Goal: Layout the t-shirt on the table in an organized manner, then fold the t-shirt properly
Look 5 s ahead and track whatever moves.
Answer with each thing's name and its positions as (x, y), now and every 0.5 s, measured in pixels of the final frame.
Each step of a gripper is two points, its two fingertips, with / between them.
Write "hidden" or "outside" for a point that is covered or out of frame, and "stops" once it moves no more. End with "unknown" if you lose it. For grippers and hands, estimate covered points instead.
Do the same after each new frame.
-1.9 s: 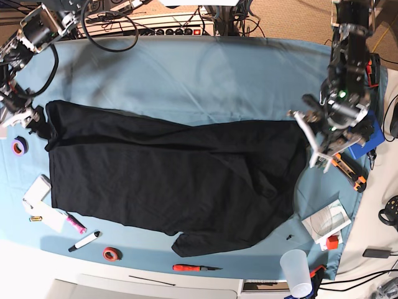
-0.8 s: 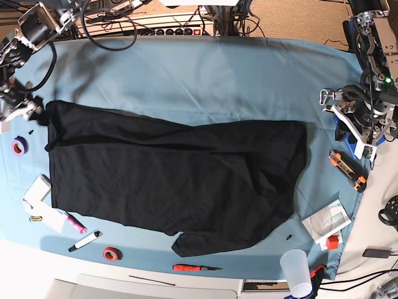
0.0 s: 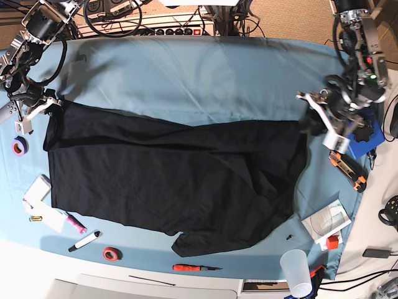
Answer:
black t-shirt: (176, 176) (176, 176) (176, 176) (178, 173) (177, 167) (178, 153) (178, 146) (178, 142) stops
robot's left gripper: (310, 136)/(299, 131) (298, 139)/(287, 135) (296, 140)/(295, 140) (312, 143)/(311, 143) (310, 128)/(309, 128) (315, 106)/(314, 105) (314, 91)/(313, 91) (321, 96)/(312, 92) (319, 120)/(310, 114) (277, 121)/(268, 113) (258, 112)/(250, 104)
robot's right gripper: (64, 109)/(63, 108) (64, 108)/(63, 107) (56, 113)/(55, 113) (55, 111)/(54, 111) (51, 101)/(51, 100) (37, 91)/(36, 91) (40, 81)/(39, 81) (42, 86)/(38, 85) (39, 100)/(35, 98) (50, 110)/(47, 108) (50, 108)/(47, 106)

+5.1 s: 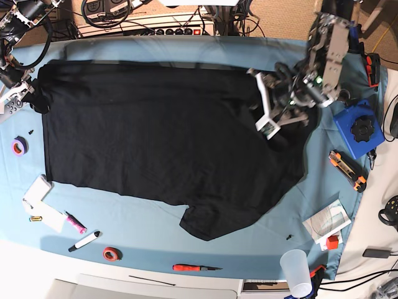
black t-shirt: (177, 141) (177, 141) (177, 141) (177, 141) (177, 141) (177, 141) (178, 141) (175, 135) (172, 130) stops
robot's left gripper: (254, 115)/(246, 108) (234, 148)/(226, 142) (248, 182)/(239, 176) (266, 205)/(257, 200) (270, 203)/(256, 196) (260, 193)/(259, 193) (246, 194)/(245, 193) (254, 143)/(253, 142) (260, 177)/(243, 165) (240, 209)/(226, 199) (252, 196)/(238, 188)
robot's right gripper: (50, 108)/(47, 106) (50, 108)/(47, 106) (45, 130)/(41, 127) (46, 123)/(41, 120) stops

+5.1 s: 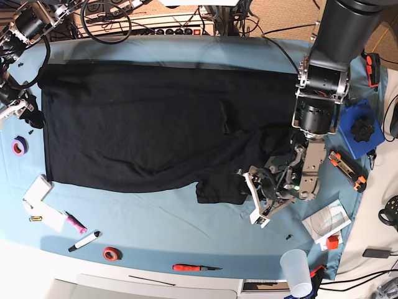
black t-shirt: (172, 130) (173, 132) (177, 139) (182, 140) (182, 140) (181, 141) (181, 141) (180, 141) (178, 130) (181, 118) (180, 112)
robot's left gripper: (250, 195)/(236, 187) (234, 190)/(233, 189) (247, 242)/(246, 241) (257, 244)/(256, 243) (257, 245)/(255, 244) (257, 245)/(255, 244) (257, 245)/(255, 244) (272, 229)/(271, 229) (264, 195)/(263, 195) (245, 131)/(244, 130) (252, 98)/(251, 97)
robot's right gripper: (46, 123)/(41, 120) (42, 124)/(37, 121) (56, 155)/(48, 154) (58, 176)/(50, 173) (66, 173)/(59, 171) (65, 167)/(64, 167) (48, 184)/(47, 183) (61, 181)/(61, 181) (43, 148)/(42, 148) (46, 125)/(46, 125) (46, 117)/(45, 117)

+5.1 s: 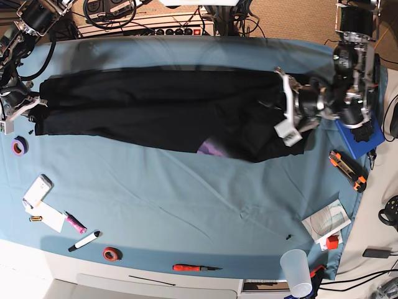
robot's left gripper: (261, 104)/(260, 102) (260, 91)/(259, 90) (262, 115)/(252, 101) (293, 139)/(282, 130) (286, 144)/(278, 139) (294, 168)/(292, 168) (300, 170)/(288, 165) (301, 180)/(289, 175) (311, 183)/(298, 177) (310, 184)/(298, 178) (308, 187)/(295, 182)
robot's right gripper: (43, 116)/(42, 116) (42, 116)/(41, 116) (42, 116)/(41, 116) (43, 117)/(42, 117) (43, 117)/(42, 117) (43, 117)/(42, 117) (52, 115)/(45, 114) (46, 117)/(38, 114) (49, 106)/(39, 101) (49, 105)/(39, 99) (65, 111)/(55, 105)

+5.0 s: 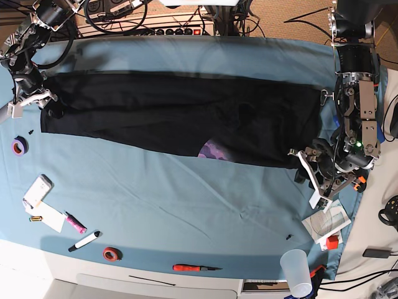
black t-shirt: (182, 116) (182, 116) (182, 116) (182, 116) (179, 117) (170, 118) (162, 119) (168, 119) (183, 120) (193, 120) (193, 120)
robot's left gripper: (308, 187)/(295, 182) (306, 187)/(294, 182) (306, 185)/(294, 179) (306, 185)/(294, 179) (310, 183)/(298, 177) (341, 181)/(329, 177) (350, 171)/(348, 170) (392, 158)/(391, 158) (397, 158)/(396, 158) (396, 159)/(395, 159) (380, 159)/(379, 160)
robot's right gripper: (65, 111)/(55, 105) (65, 111)/(55, 105) (65, 111)/(55, 106) (67, 111)/(58, 106) (68, 111)/(60, 106) (65, 107)/(64, 106) (37, 121)/(35, 120) (63, 132)/(60, 133) (128, 134)/(125, 136) (169, 106)/(160, 114) (141, 139)/(130, 144)

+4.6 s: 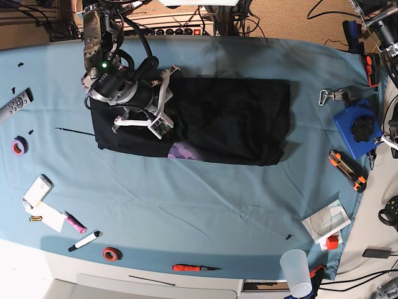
black t-shirt: (193, 120) (193, 120) (193, 120) (193, 120) (193, 120) (215, 123) (237, 126) (219, 126) (207, 126) (205, 126) (201, 127)
thin black cable tie: (78, 132) (78, 132) (78, 132) (78, 132) (78, 132) (101, 134) (124, 136) stops
robot's left gripper: (396, 159)/(395, 159) (370, 158)/(363, 159) (297, 142)/(284, 138) (289, 135)/(274, 130) (261, 131)/(247, 128) (268, 132)/(266, 131) (296, 140)/(294, 139) (249, 132)/(247, 131) (203, 139)/(201, 137) (225, 157)/(224, 155) (166, 128)/(165, 127)
robot's right gripper: (173, 105)/(164, 113) (123, 143)/(111, 147) (100, 132)/(90, 133) (101, 125)/(91, 126) (101, 125)/(91, 126) (98, 132)/(88, 132) (83, 139)/(74, 138) stops

